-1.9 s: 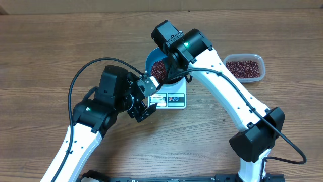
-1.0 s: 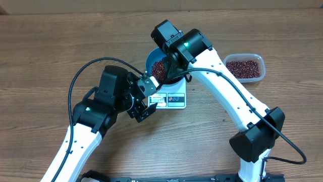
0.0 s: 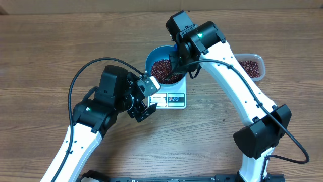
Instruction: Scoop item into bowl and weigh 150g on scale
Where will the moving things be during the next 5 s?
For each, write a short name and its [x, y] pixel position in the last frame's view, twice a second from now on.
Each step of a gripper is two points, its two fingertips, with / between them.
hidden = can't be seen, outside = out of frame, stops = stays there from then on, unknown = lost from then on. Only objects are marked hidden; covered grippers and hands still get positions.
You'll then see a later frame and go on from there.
blue measuring scoop: [185, 50] [185, 50] [185, 50] hidden hidden hidden hidden hidden hidden [245, 52] [245, 54]
robot's right gripper: [182, 68]/[182, 68] [182, 68]/[182, 68] [182, 68]/[182, 68] [179, 71]/[179, 71] [181, 69]/[181, 69] [181, 69]/[181, 69] [181, 69]/[181, 69] [190, 62]/[190, 62] [218, 53]/[218, 53] [238, 51]/[238, 51] [239, 50]/[241, 53]

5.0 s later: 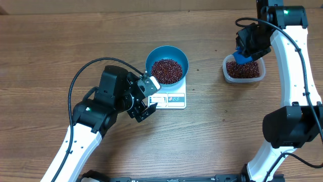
blue measuring scoop: [245, 54] [221, 68] [202, 87] [201, 112] [201, 108] [201, 103] stops
robot's right gripper: [239, 50]/[241, 53] [239, 50]/[242, 54] [246, 53]/[246, 53] [249, 53]/[249, 53] [249, 53]/[249, 53] [248, 44]/[251, 50] [243, 39]/[258, 56] [231, 64]/[256, 72] [213, 79]/[233, 81] [199, 92]/[218, 92] [200, 102]/[217, 102]

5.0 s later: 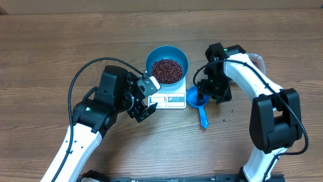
blue measuring scoop: [199, 102] [199, 102] [199, 102] [199, 102] [200, 102] [200, 102] [203, 101] [207, 100] [210, 99] stops
robot's right gripper: [200, 102]/[217, 103] [201, 98]/[212, 99] [202, 96]/[210, 96] [203, 96]/[210, 96] [206, 97]/[208, 97] [210, 98]/[210, 98] [218, 96]/[218, 96] [219, 95]/[225, 96] [218, 95]/[228, 96] [217, 95]/[230, 96] [218, 88]/[232, 89]

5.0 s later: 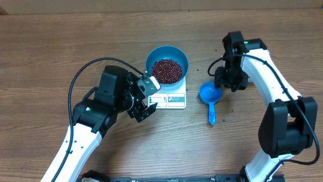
robot's left gripper: [140, 82]/[155, 105] [140, 82]/[155, 105] [140, 82]/[155, 105] [140, 82]/[155, 105] [140, 82]/[155, 105] [140, 82]/[155, 105] [140, 82]/[155, 105] [140, 83]/[155, 106] [139, 88]/[153, 111] [126, 91]/[145, 113] [92, 91]/[122, 104]
robot's right gripper: [218, 87]/[232, 88] [221, 65]/[240, 67] [228, 37]/[256, 40] [229, 33]/[257, 35] stops

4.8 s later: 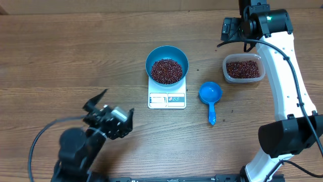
robot's left gripper: [105, 91]/[131, 108] [78, 92]/[112, 100] [74, 99]/[105, 100] [78, 108]/[106, 106] stops
robot's right gripper: [229, 33]/[258, 35] [229, 33]/[258, 35] [229, 33]/[258, 35] [229, 33]/[258, 35] [229, 33]/[258, 35] [229, 33]/[258, 35] [229, 33]/[258, 35] [229, 33]/[258, 35] [229, 29]/[257, 32] [245, 14]/[274, 21] [245, 46]/[272, 52]

